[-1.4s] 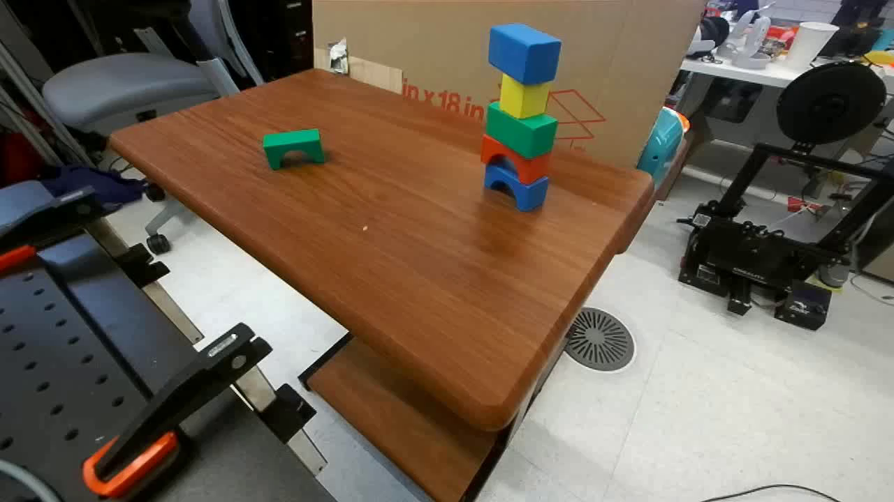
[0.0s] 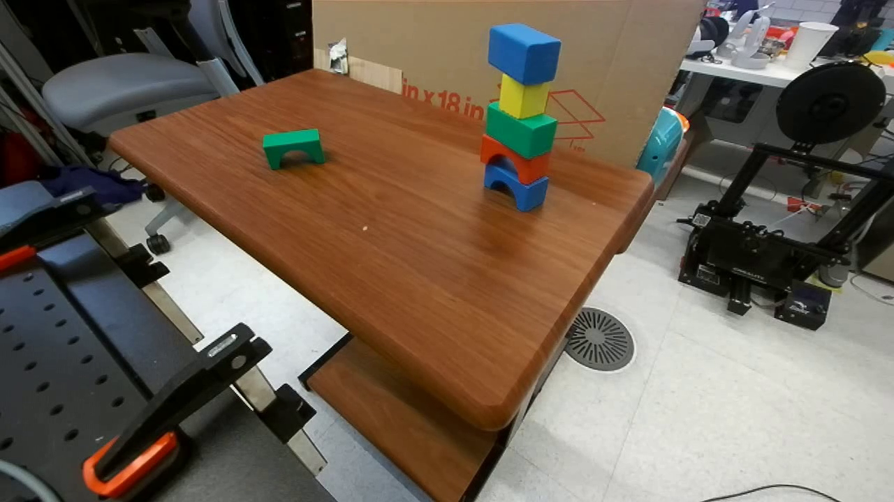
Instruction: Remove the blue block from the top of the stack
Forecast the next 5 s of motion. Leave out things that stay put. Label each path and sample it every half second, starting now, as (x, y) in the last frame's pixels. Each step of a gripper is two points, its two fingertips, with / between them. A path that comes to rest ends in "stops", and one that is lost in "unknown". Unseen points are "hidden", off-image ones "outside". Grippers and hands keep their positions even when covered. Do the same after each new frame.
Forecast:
black two-finger gripper: outside outside outside outside outside outside outside outside outside (488, 4)/(549, 18) (488, 24)/(546, 40)

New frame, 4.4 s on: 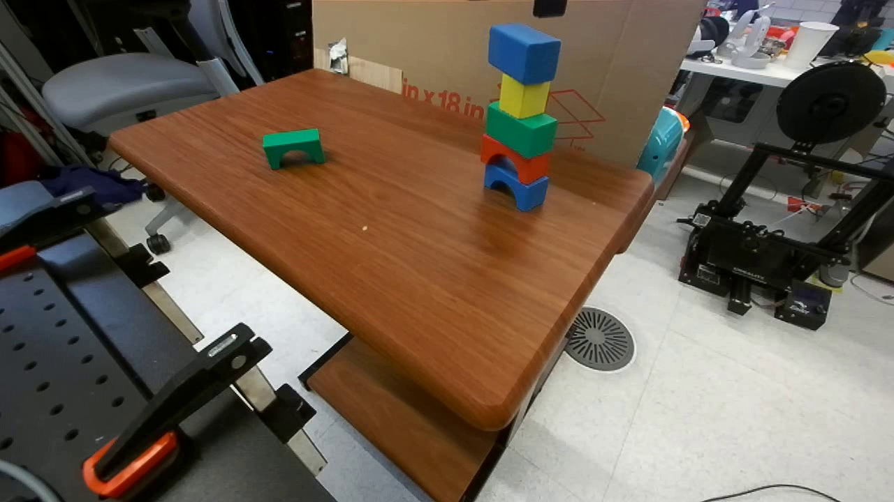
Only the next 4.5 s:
blue rectangular block: (524, 53) (522, 53) (520, 53) (520, 38) (490, 20) (420, 38) (387, 105) (389, 131) (397, 138) (400, 139)
black two-finger gripper: (487, 0)/(549, 14) (488, 20)/(547, 35) (489, 39)/(544, 57) (493, 35)/(545, 54) (470, 18)/(516, 36) (403, 34)/(445, 52) (370, 99)/(409, 118) (371, 127)/(411, 142) (374, 132)/(421, 145) (384, 107)/(443, 120)

